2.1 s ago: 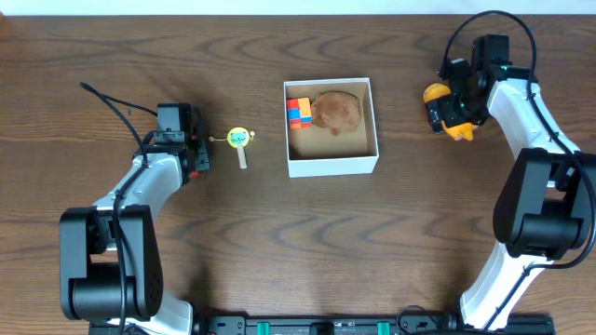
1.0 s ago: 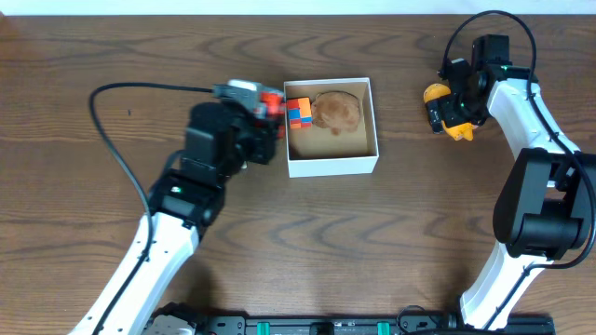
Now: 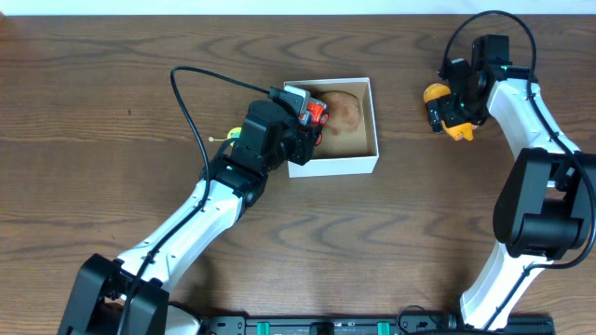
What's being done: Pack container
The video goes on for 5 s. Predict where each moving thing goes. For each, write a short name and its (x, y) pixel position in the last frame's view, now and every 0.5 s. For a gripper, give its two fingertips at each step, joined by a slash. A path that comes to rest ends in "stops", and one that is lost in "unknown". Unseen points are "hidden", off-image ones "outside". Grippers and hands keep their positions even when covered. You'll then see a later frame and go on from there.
red toy truck: (313, 120) (321, 127) (322, 132) (318, 138) (313, 142) (308, 142) (304, 142) (300, 141) (296, 138) (297, 144) hidden
white cardboard box: (331, 127) (331, 127) (331, 127) (329, 133) (326, 139) (323, 140) (321, 142) (317, 143) (312, 143) stops
brown plush animal: (335, 112) (335, 112) (335, 112) (334, 118) (332, 124) (329, 126) (327, 128) (324, 129) stops
robot's left gripper: (295, 117)/(318, 125) (307, 123)/(329, 133) (305, 130)/(327, 139) (301, 138)/(323, 147) (292, 138)/(315, 147) (291, 133)/(315, 142) (286, 139)/(310, 147) (275, 137)/(300, 145) (274, 134)/(299, 142) (285, 136)/(308, 145) (279, 140)/(302, 148)

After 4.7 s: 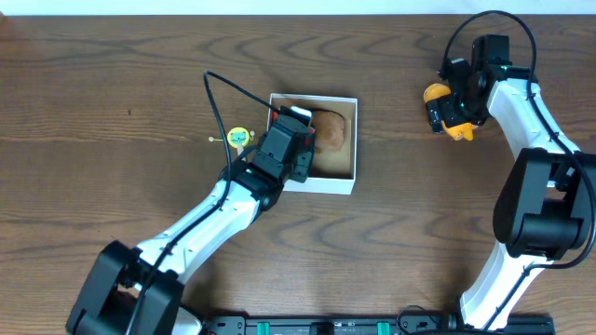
robot's left gripper: (282, 140)/(306, 149) (277, 142)/(301, 150) (277, 143)/(301, 151) (275, 142)/(302, 151) (278, 135)/(307, 145) (285, 128)/(305, 135) (286, 132)/(305, 139) (301, 128)/(312, 132) (317, 144)/(318, 144) (317, 150)/(318, 151) (308, 147)/(309, 147)

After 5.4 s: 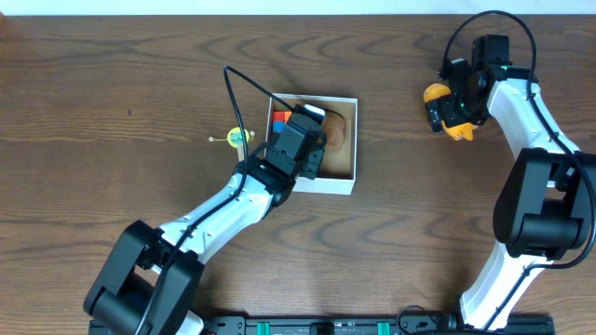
small yellow rattle drum: (238, 144) (238, 144) (238, 144) (238, 144) (238, 144) (238, 144) (238, 134) (262, 114) (329, 154) (336, 150) (334, 150)
robot's left gripper: (305, 141)/(306, 141) (300, 129)/(300, 130) (183, 123)/(205, 121) (198, 136)/(218, 133) (218, 142)/(237, 139) (237, 150)/(249, 148) (232, 138)/(236, 138) (266, 116)/(270, 117) (319, 159)/(321, 163) (332, 159)/(333, 163) (325, 152)/(327, 156)

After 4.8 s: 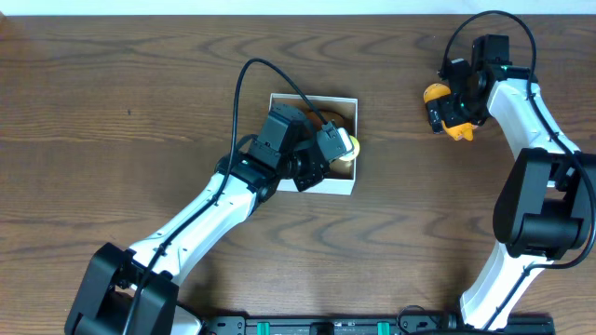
small yellow rattle drum: (340, 149) (333, 160) (332, 168) (332, 168) (332, 168) (332, 168) (332, 168) (332, 168) hidden hidden hidden
orange-yellow animal figure: (448, 112) (448, 112) (448, 112) (447, 112) (446, 112) (445, 112) (441, 112) (393, 84) (346, 79) (333, 113) (320, 146)
robot's left gripper: (331, 152)/(332, 156) (321, 148)/(327, 162) (316, 121)/(333, 146) (174, 112)/(214, 109) (137, 146)/(181, 127) stops
robot's right gripper: (430, 121)/(470, 110) (430, 121)/(470, 110) (430, 121)/(470, 110) (430, 121)/(470, 110) (430, 120)/(470, 109) (431, 125)/(470, 111) (450, 117)/(451, 117) (429, 78)/(430, 78) (329, 103)/(329, 102) (321, 140)/(321, 140) (332, 152)/(332, 152)

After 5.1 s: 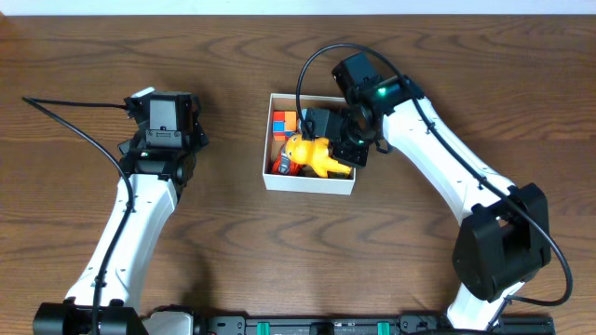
orange-yellow animal figure: (317, 155) (318, 160) (319, 164) (319, 165) (320, 166) (324, 162) (329, 157) stops
robot's right gripper: (332, 155)/(333, 155) (331, 171)/(336, 149) (321, 145)/(321, 145) (293, 161)/(293, 161) (297, 172)/(297, 172) (309, 170)/(309, 170) (302, 169)/(303, 166) (298, 160)/(299, 154) (316, 149)/(316, 149) (321, 149)/(321, 149) (323, 155)/(323, 155)

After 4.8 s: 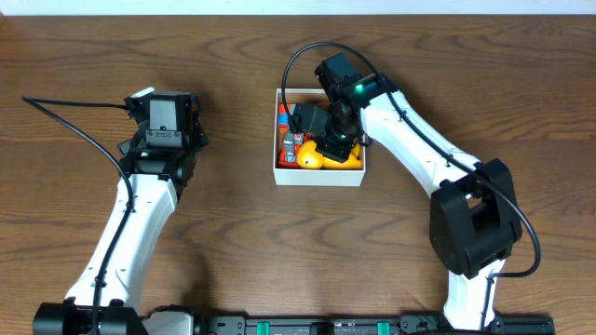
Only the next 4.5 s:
robot's right gripper: (322, 149)/(322, 149) (324, 153)/(324, 153) (322, 157)/(328, 141) (319, 146)/(326, 129) (344, 88)/(384, 65) (383, 71)/(428, 56) (386, 70)/(432, 55) (397, 79)/(447, 62) (473, 92)/(558, 70) (427, 174)/(484, 161)

